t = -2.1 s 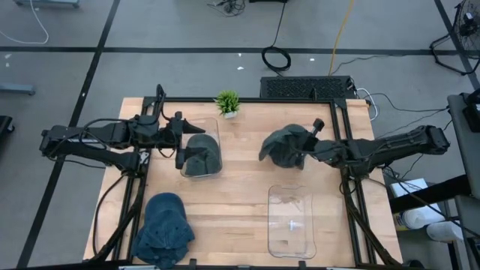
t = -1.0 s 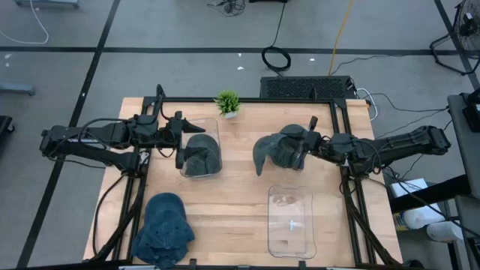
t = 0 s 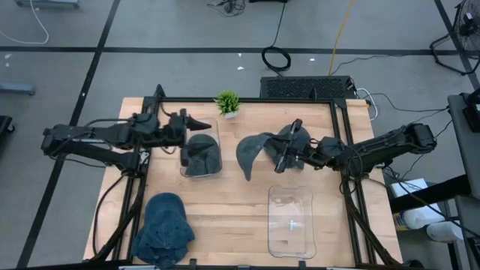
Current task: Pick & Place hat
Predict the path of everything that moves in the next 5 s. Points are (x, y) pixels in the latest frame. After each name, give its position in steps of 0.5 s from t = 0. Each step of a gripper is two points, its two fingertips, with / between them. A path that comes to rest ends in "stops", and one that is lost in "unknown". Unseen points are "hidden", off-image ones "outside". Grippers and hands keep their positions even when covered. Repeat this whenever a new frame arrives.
dark gray cap: (253, 151) (257, 141) (253, 138) (249, 135) (249, 133) (249, 134) (249, 135) (248, 136) (248, 136) (249, 137) (246, 141)
robot's left gripper: (213, 127)/(214, 144) (240, 133)/(244, 149) (253, 132)/(257, 148) (249, 124)/(255, 139) (247, 120)/(254, 135) (249, 130)/(253, 141) (251, 133)/(252, 137) (251, 135)/(251, 136) (251, 135)/(251, 135) (250, 135)/(250, 136) (244, 134)/(244, 134)

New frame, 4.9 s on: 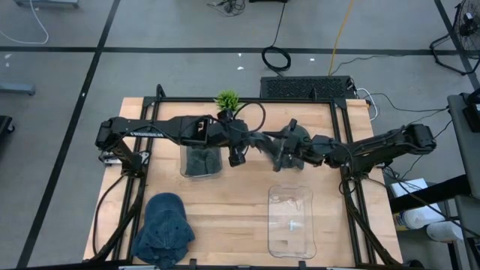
dark gray cap: (252, 142) (231, 140) (215, 138) (207, 141) (202, 144) (202, 145) (205, 147) (204, 148) stops
robot's left gripper: (247, 136)/(247, 136) (230, 129)/(230, 129) (210, 126)/(210, 126) (195, 124)/(195, 124) (196, 128)/(196, 128) (196, 128)/(196, 128) (200, 131)/(200, 132) (200, 132)/(200, 132) (201, 137)/(201, 137) (202, 153)/(202, 153) (203, 158)/(203, 160)
robot's right gripper: (260, 140)/(263, 132) (272, 143)/(276, 132) (276, 144)/(280, 134) stops

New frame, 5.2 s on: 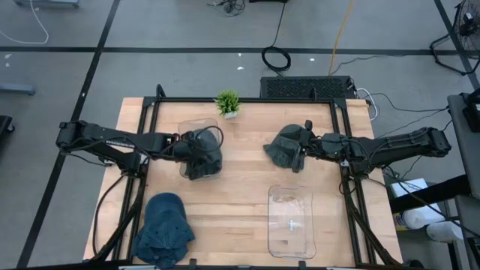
robot's left gripper: (205, 155)/(206, 160) (203, 147)/(205, 162) (186, 134)/(191, 145) (194, 154)/(195, 155) (194, 150)/(194, 150) (197, 158)/(197, 158) (199, 145)/(200, 147) (206, 122)/(209, 130) (207, 116)/(212, 129) stops
robot's right gripper: (277, 145)/(281, 135) (277, 145)/(281, 135) (277, 146)/(281, 136) (277, 146)/(281, 136) (277, 146)/(281, 136) (277, 146)/(281, 136) (282, 150)/(286, 140) (292, 156)/(296, 147) (294, 156)/(291, 147) (291, 153)/(286, 145) (291, 154)/(289, 150)

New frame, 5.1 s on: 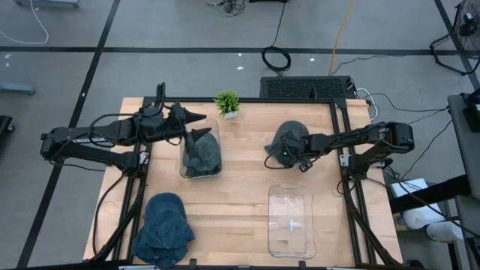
dark gray cap: (288, 143) (284, 145) (280, 148) (276, 151) (271, 156) (266, 150) (258, 129) (256, 119) (255, 118) (251, 121) (239, 119)
robot's left gripper: (207, 116)/(212, 128) (207, 116)/(212, 129) (207, 117)/(212, 128) (207, 116)/(212, 129) (207, 116)/(212, 129) (210, 115)/(216, 125) (230, 122)/(232, 131) (247, 120)/(251, 125) (250, 118)/(256, 125) (257, 121)/(262, 130) (260, 128)/(261, 130)
robot's right gripper: (290, 153)/(289, 151) (289, 145)/(289, 145) (289, 140)/(289, 140) (281, 148)/(281, 148) (277, 150)/(277, 150) (271, 147)/(271, 147) (267, 118)/(267, 118) (263, 111)/(263, 111) (265, 114)/(265, 114) (263, 116)/(263, 116) (261, 119)/(261, 119)

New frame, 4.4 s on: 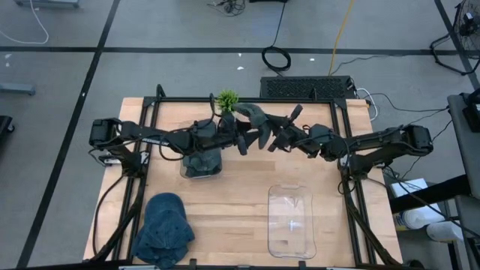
dark gray cap: (253, 121) (242, 119) (230, 117) (203, 110) (192, 123) (190, 132) (196, 138) (198, 143) (198, 145) stops
robot's left gripper: (257, 124)/(262, 132) (259, 124)/(262, 130) (250, 125)/(250, 127) (219, 104)/(220, 105) (198, 114)/(199, 114) (197, 121)/(198, 122) (205, 127)/(206, 127) (207, 137)/(208, 138) (209, 141)/(213, 145) (212, 168)/(211, 178) (206, 152)/(208, 161)
robot's right gripper: (264, 115)/(264, 115) (262, 119)/(262, 119) (263, 123)/(265, 120) (265, 147)/(268, 137) (268, 154)/(269, 144) stops

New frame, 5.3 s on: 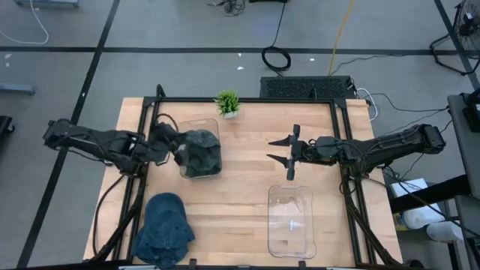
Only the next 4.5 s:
robot's left gripper: (188, 135)/(189, 135) (189, 145)/(190, 145) (192, 151)/(192, 152) (194, 136)/(194, 136) (203, 144)/(203, 145) (204, 145)/(205, 145) (203, 132)/(204, 135) (200, 178)/(195, 190) (192, 183)/(186, 197) (183, 162)/(181, 173)
robot's right gripper: (267, 153)/(269, 144) (267, 153)/(269, 144) (267, 153)/(269, 144) (267, 153)/(269, 144) (267, 153)/(269, 144) (267, 153)/(269, 144) (267, 153)/(269, 144) (268, 155)/(269, 146) (285, 162)/(284, 152) (304, 160)/(303, 151)

